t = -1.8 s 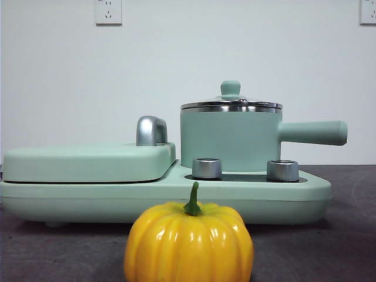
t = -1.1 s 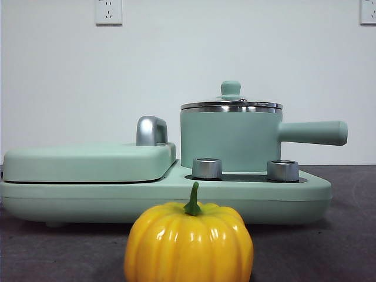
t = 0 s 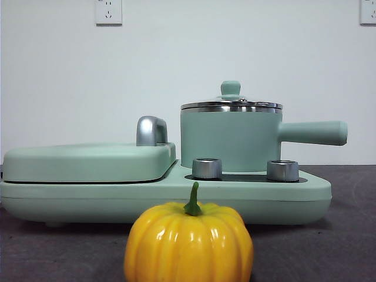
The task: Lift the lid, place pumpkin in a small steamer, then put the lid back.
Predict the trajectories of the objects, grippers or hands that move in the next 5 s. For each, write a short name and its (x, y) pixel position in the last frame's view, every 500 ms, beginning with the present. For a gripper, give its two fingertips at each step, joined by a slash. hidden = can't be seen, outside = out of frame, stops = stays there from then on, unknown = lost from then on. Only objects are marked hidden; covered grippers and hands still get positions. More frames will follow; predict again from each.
glass lid with green knob: (231, 98) (231, 98) (231, 98) (231, 98) (231, 98) (231, 98) (231, 98) (231, 97) (216, 70) (174, 40) (129, 41)
left gripper: outside outside outside (154, 23)/(187, 9) (203, 68)/(239, 48) (218, 90)/(253, 78) (222, 97)/(249, 92) (225, 96)/(244, 94) (212, 63)/(230, 60) (170, 30)/(188, 26) (125, 30)/(144, 27)
right gripper: outside outside outside outside outside outside outside outside outside (313, 62)/(375, 112) (218, 74)/(289, 124)

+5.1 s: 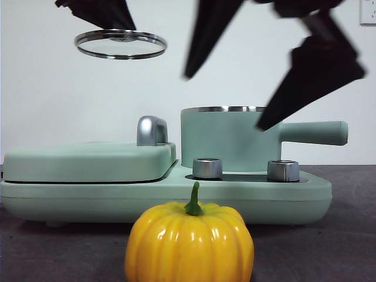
glass lid with green knob: (120, 43) (109, 46) (109, 46) (109, 46) (109, 46) (106, 46) (103, 47) stops
yellow toy pumpkin: (189, 244) (189, 244) (188, 244) (188, 245) (191, 246) (212, 114) (230, 58) (234, 95) hidden hidden hidden
left gripper: (117, 32)/(136, 29) (104, 35)/(123, 32) (104, 35)/(123, 32) (104, 35)/(123, 32) (104, 35)/(123, 32) (102, 35)/(121, 33) (100, 36)/(119, 35) stops
right gripper: (187, 78)/(260, 128) (127, 152)/(228, 174) (118, 223)/(232, 223) (124, 268)/(235, 246) (133, 266)/(230, 242) (167, 114)/(241, 116) (201, 56)/(256, 59) (210, 98)/(255, 98) (209, 130)/(254, 129) (209, 148)/(255, 147) (206, 147)/(258, 147)

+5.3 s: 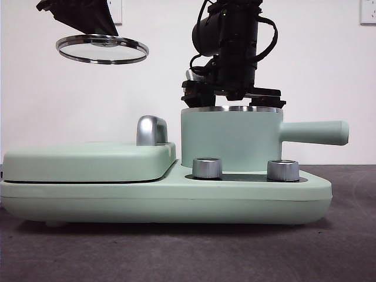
glass lid with green knob: (102, 48) (102, 48) (109, 47) (140, 42) (188, 38) (222, 64) (232, 85) (233, 94) (231, 97) stops
left gripper: (99, 36)/(118, 35) (99, 36)/(118, 35) (106, 36)/(125, 34) (135, 29)/(155, 26) (181, 23)/(201, 19) (215, 54)/(236, 50) (227, 79)/(246, 76) (228, 91)/(246, 89) (227, 95)/(244, 92) (226, 95)/(244, 93) (220, 89)/(242, 86)
right gripper: (203, 147)/(259, 147) (194, 89)/(238, 94) (206, 27)/(251, 37) outside outside outside outside outside outside outside outside

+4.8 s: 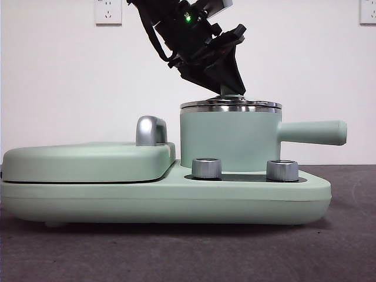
left gripper: (226, 96)/(244, 94) (210, 77)/(239, 70) (159, 21)/(188, 3) (116, 5)/(143, 0) (86, 16)/(113, 0) outside outside outside outside outside outside

